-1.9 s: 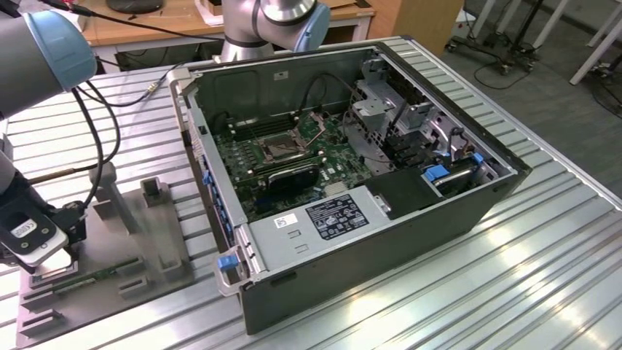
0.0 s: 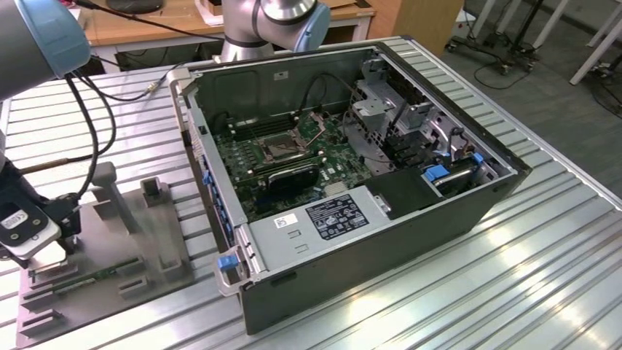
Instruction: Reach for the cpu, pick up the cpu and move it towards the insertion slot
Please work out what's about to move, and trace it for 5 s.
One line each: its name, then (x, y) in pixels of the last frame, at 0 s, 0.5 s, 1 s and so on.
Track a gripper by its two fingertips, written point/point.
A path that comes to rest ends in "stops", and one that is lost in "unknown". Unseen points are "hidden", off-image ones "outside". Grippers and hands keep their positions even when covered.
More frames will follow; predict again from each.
silver CPU chip: (47, 256) (46, 255) (44, 253) (43, 252) (42, 251) (42, 251) (41, 250) (40, 249) (38, 247) stops
black two-finger gripper: (26, 264)/(70, 250) (25, 263)/(69, 249) (24, 262)/(68, 248) (23, 261)/(67, 246) (21, 260)/(66, 245) (21, 260)/(65, 245) (20, 259)/(65, 244) (19, 257)/(64, 243) stops

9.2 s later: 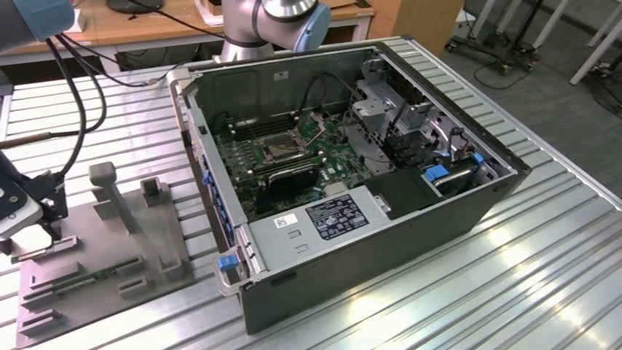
silver CPU chip: (30, 240) (30, 240) (29, 239) (28, 238) (27, 237) (26, 236) (25, 235) (24, 234) (22, 232) stops
black two-finger gripper: (9, 249)/(55, 235) (8, 248)/(55, 235) (8, 248)/(55, 234) (7, 247)/(54, 234) (6, 246)/(53, 232) (5, 245)/(52, 231) (3, 244)/(51, 230) (2, 242)/(50, 229) (2, 241)/(49, 228) stops

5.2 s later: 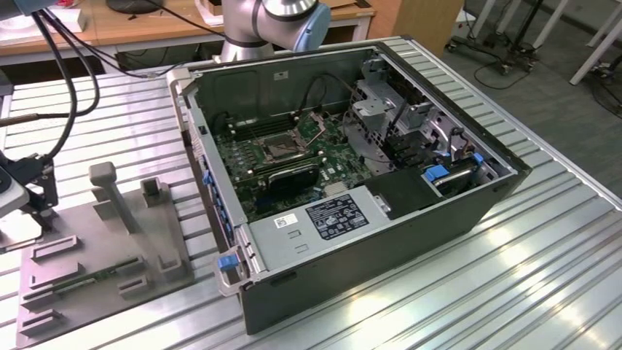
silver CPU chip: (19, 229) (18, 227) (16, 225) (15, 223) (13, 222) (12, 220) (11, 219) stops
black two-finger gripper: (0, 238)/(46, 225) (0, 236)/(44, 222) (0, 234)/(43, 220) (0, 232)/(41, 219) (0, 230)/(40, 217) (0, 229)/(39, 216) (0, 228)/(38, 215) (0, 227)/(37, 214) stops

